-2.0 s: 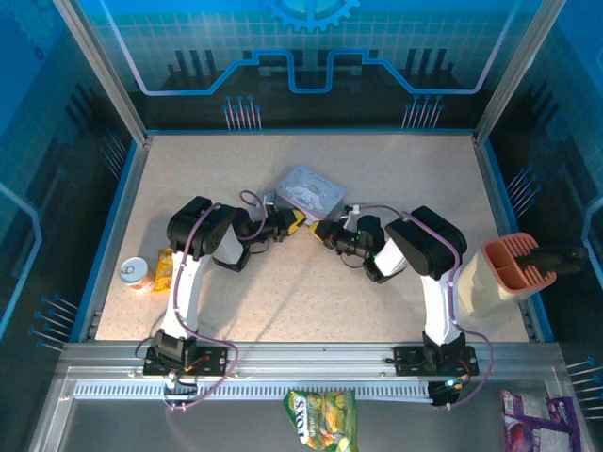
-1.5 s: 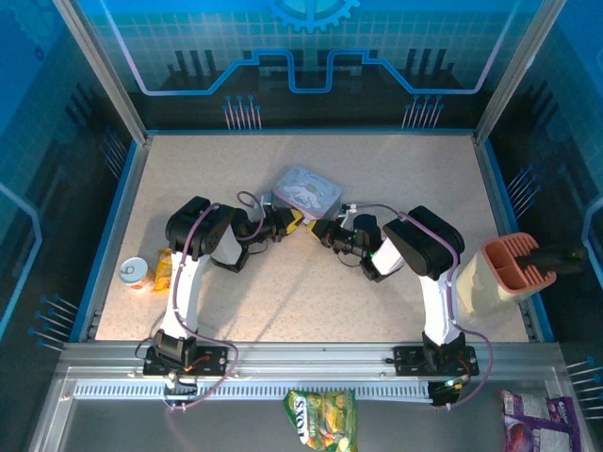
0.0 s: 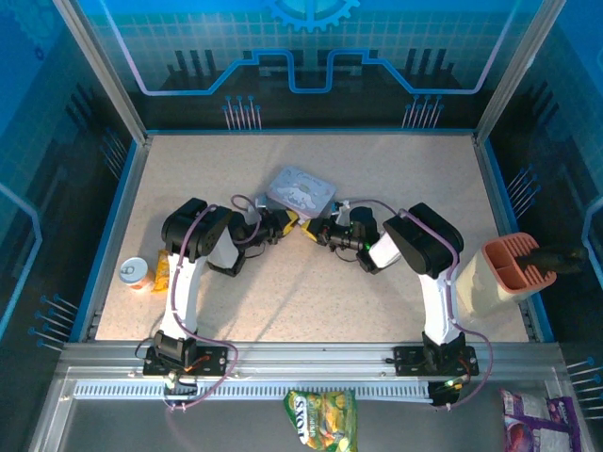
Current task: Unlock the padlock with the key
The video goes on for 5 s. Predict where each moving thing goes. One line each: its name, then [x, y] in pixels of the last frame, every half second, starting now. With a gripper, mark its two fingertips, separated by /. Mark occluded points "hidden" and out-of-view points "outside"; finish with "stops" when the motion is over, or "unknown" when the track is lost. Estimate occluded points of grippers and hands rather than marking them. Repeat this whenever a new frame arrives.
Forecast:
small silver key: [301, 224] [301, 224] [301, 224] [301, 222] [300, 223] [299, 223] [298, 223] [299, 224] [300, 225] [301, 226] [301, 241]

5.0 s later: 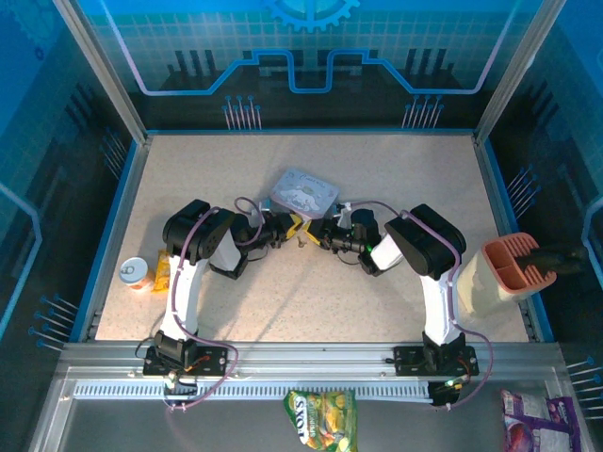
small silver key: [301, 241] [301, 241] hidden hidden hidden hidden hidden hidden [309, 214] [310, 212] [306, 218]
robot's left gripper: [300, 225]/[300, 223] [301, 226]/[301, 224] [301, 227]/[301, 225] [301, 229]/[301, 223] [298, 231]/[299, 224] [293, 235]/[294, 228] [285, 247]/[287, 239] [284, 254]/[286, 248] [292, 221]/[298, 229] [299, 228]/[308, 248] [309, 226]/[316, 242]
robot's right gripper: [305, 228]/[307, 231] [311, 227]/[317, 230] [301, 241]/[311, 241] [295, 246]/[308, 246] [301, 244]/[307, 244] [308, 241]/[308, 241] [313, 235]/[313, 235] [312, 224]/[312, 224] [313, 209]/[313, 209] [313, 210]/[313, 210] [309, 217]/[309, 217]

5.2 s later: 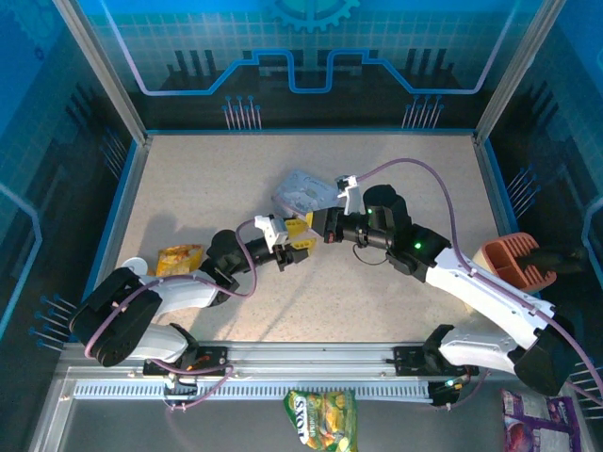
small silver key: [305, 219] [305, 224] [308, 232] [309, 256] [312, 273] [311, 275] [311, 275] [311, 274] [313, 265] [325, 242] [330, 240]
robot's left gripper: [310, 226]/[316, 239] [312, 227]/[315, 233] [309, 235]/[309, 235] [321, 258]/[321, 259] [302, 282]/[302, 282] [303, 284]/[303, 285] [303, 284]/[303, 285] [303, 284]/[303, 284] [300, 262]/[304, 287] [271, 261]/[293, 270] [279, 231]/[297, 235]
robot's right gripper: [309, 217]/[309, 217] [308, 219]/[308, 219] [311, 221]/[319, 220] [343, 242]/[354, 230] [335, 274]/[339, 255] [315, 276]/[317, 261] [309, 276]/[309, 269] [309, 277]/[309, 274] [311, 271]/[311, 271] [332, 238]/[332, 238] [336, 238]/[336, 238]

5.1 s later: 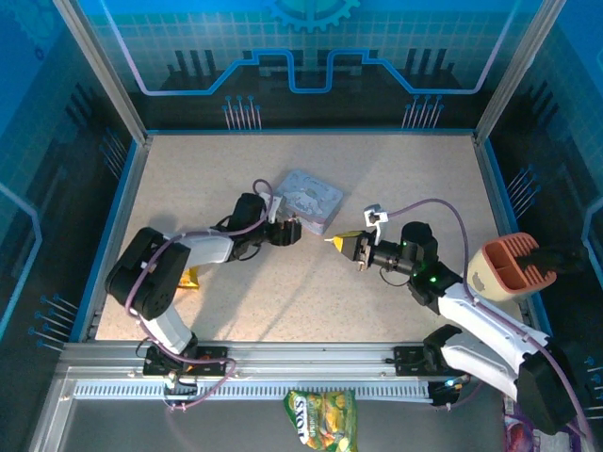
small silver key: [331, 240] [333, 241] [334, 241] [334, 242] [327, 188] hidden hidden hidden hidden hidden hidden
robot's left gripper: [283, 226]/[300, 230] [288, 226]/[302, 229] [291, 225]/[300, 227] [294, 224]/[300, 225] [297, 226]/[300, 227] [297, 228]/[299, 228] [297, 226]/[299, 225] [300, 216]/[301, 215] [297, 219]/[298, 217] [289, 224]/[291, 222] [293, 222]/[294, 220]
robot's right gripper: [337, 238]/[337, 238] [340, 239]/[340, 239] [340, 239]/[340, 239] [339, 240]/[339, 240] [331, 187]/[331, 187] [329, 168]/[329, 168] [330, 182]/[330, 182] [328, 171]/[328, 171] [330, 179]/[330, 179] [324, 186]/[324, 186] [325, 186]/[325, 186]

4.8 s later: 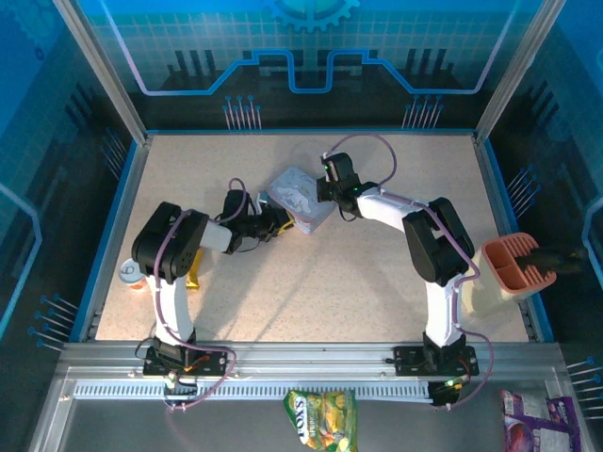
lavender cartoon tin box: [302, 200] [305, 200] [302, 194] [307, 186] stops
small metal padlock: [289, 219] [295, 219] [295, 214] [305, 207] stops
small silver key: hidden hidden hidden [334, 238] [319, 235] [318, 227] [316, 221] [316, 217] stops
robot's left gripper: [292, 222]/[293, 220] [297, 221]/[298, 219] [296, 214]/[296, 212] [307, 208]/[307, 205] stops
robot's right gripper: [325, 186]/[325, 186] [330, 186]/[330, 186] [343, 199]/[343, 199] [338, 238]/[338, 238] [325, 236]/[325, 236] [322, 229]/[322, 229] [322, 219]/[322, 219] stops

